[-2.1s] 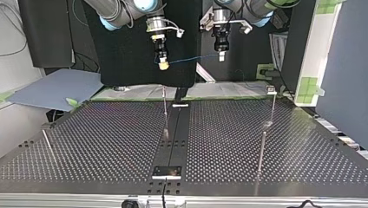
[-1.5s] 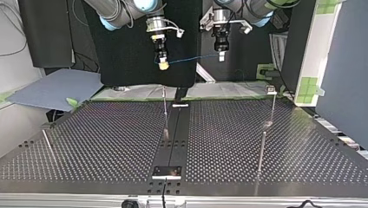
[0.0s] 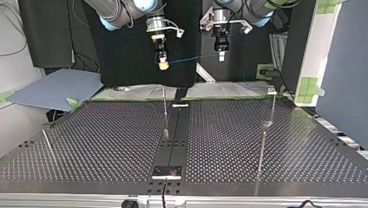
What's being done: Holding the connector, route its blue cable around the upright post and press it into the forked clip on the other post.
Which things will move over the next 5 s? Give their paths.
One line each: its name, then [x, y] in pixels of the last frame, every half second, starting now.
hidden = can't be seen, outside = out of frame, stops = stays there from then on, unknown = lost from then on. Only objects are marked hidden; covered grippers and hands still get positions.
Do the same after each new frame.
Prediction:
thin blue cable with connector: [190, 59] [190, 58] [190, 56] [190, 56] [190, 56] [190, 56] [193, 65] [195, 75] [198, 84] [205, 97] [220, 110]
robot's left gripper: [221, 60] [221, 60] [222, 58] [222, 58] [222, 58] [223, 59] [228, 67] [237, 76] [243, 89] [259, 104] [284, 121]
robot's right gripper: [164, 66] [164, 66] [164, 63] [165, 62] [165, 62] [163, 63] [159, 76] [161, 88] [160, 94] [159, 104] [162, 114]

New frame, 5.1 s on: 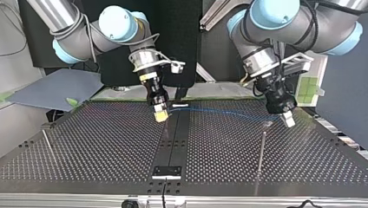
thin blue cable with connector: [223, 112] [235, 128] [236, 135] [231, 137] [226, 140] [221, 142] [220, 141] [221, 138] [221, 134] [221, 129] [220, 124]
robot's left gripper: [292, 125] [313, 149] [310, 153] [307, 158] [293, 162] [282, 162] [272, 155] [267, 148] stops
robot's right gripper: [163, 116] [166, 128] [166, 134] [164, 135] [160, 138] [160, 138] [163, 132] [168, 123] [171, 118] [173, 109] [177, 97]

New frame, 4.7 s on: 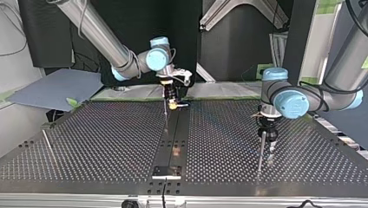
thin blue cable with connector: [221, 127] [220, 121] [219, 118] [216, 116] [213, 114] [210, 112] [209, 112] [210, 112] [211, 111] [212, 110] [214, 110]
robot's right gripper: [174, 104] [178, 93] [176, 85] [169, 79] [162, 70] [157, 62] [154, 64] [150, 68] [146, 70] [142, 70] [139, 77]

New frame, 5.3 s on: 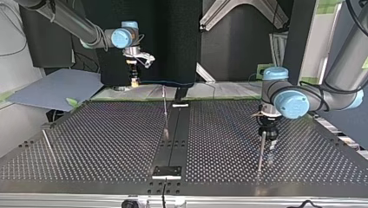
robot's left gripper: [268, 144] [268, 144] [267, 144] [263, 135] [267, 125] [277, 119] [297, 133] [317, 143] [308, 143] [274, 126] [273, 128]

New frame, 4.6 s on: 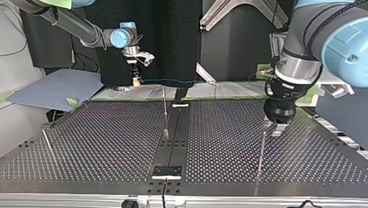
robot's left gripper: [274, 127] [274, 128] [282, 122] [287, 121] [261, 128] [239, 129] [235, 126] [234, 130] [236, 124] [236, 126] [233, 124]

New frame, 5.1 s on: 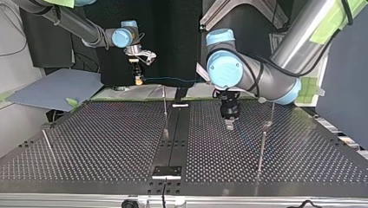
robot's left gripper: [233, 124] [236, 125] [230, 128] [221, 124] [217, 116] [216, 108] [215, 102] [214, 96] [213, 95] [210, 90] [204, 92]

